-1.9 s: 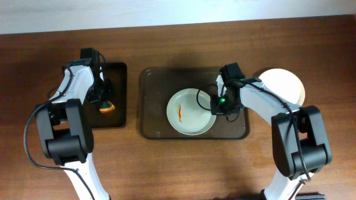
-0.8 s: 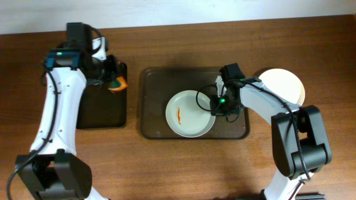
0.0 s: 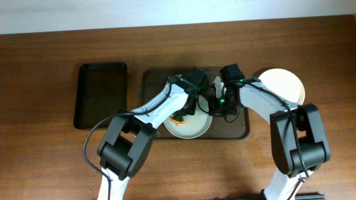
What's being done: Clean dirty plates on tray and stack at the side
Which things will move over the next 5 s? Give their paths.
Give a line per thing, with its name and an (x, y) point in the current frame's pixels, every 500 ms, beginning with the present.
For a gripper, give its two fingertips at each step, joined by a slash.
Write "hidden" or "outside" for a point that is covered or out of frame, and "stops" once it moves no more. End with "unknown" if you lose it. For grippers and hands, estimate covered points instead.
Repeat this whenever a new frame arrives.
green and orange sponge: (177, 117) (181, 115) hidden (186, 119) (167, 102) (180, 111) (180, 115) (159, 111) (136, 105) (112, 99) (107, 98)
robot's left gripper: (183, 111)/(183, 111) (183, 109)/(183, 109) (158, 107)/(158, 107) (188, 113)/(188, 113) (152, 88)/(152, 88) (198, 116)/(198, 116) (172, 109)/(172, 109) (171, 114)/(171, 114) (109, 78)/(109, 78) (93, 96)/(117, 88) (93, 96)/(117, 88)
robot's right gripper: (209, 114)/(209, 114) (208, 114)/(208, 114) (205, 115)/(205, 115) (207, 116)/(207, 116) (212, 117)/(212, 117) (213, 116)/(213, 116) (213, 116)/(213, 116) (213, 116)/(213, 117) (213, 117)/(213, 117) (222, 102)/(222, 102) (213, 116)/(218, 116)

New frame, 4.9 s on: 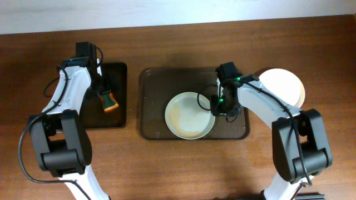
white plate: (190, 116) (209, 101) (215, 79) (254, 78) (280, 88) stops
robot's left gripper: (93, 96)/(117, 88) (93, 96)/(117, 88) (93, 96)/(117, 88) (93, 96)/(117, 88) (93, 96)/(117, 88) (93, 96)/(117, 88) (93, 96)/(117, 88) (93, 96)/(117, 88) (93, 96)/(117, 88) (92, 93)/(117, 87) (76, 126)/(107, 117)
robot's right gripper: (213, 113)/(220, 113) (235, 102)/(235, 102) (229, 79)/(229, 79) (295, 80)/(295, 80) (284, 90)/(300, 106) (246, 138)/(271, 143) (242, 121)/(269, 113) (245, 121)/(272, 118) stops

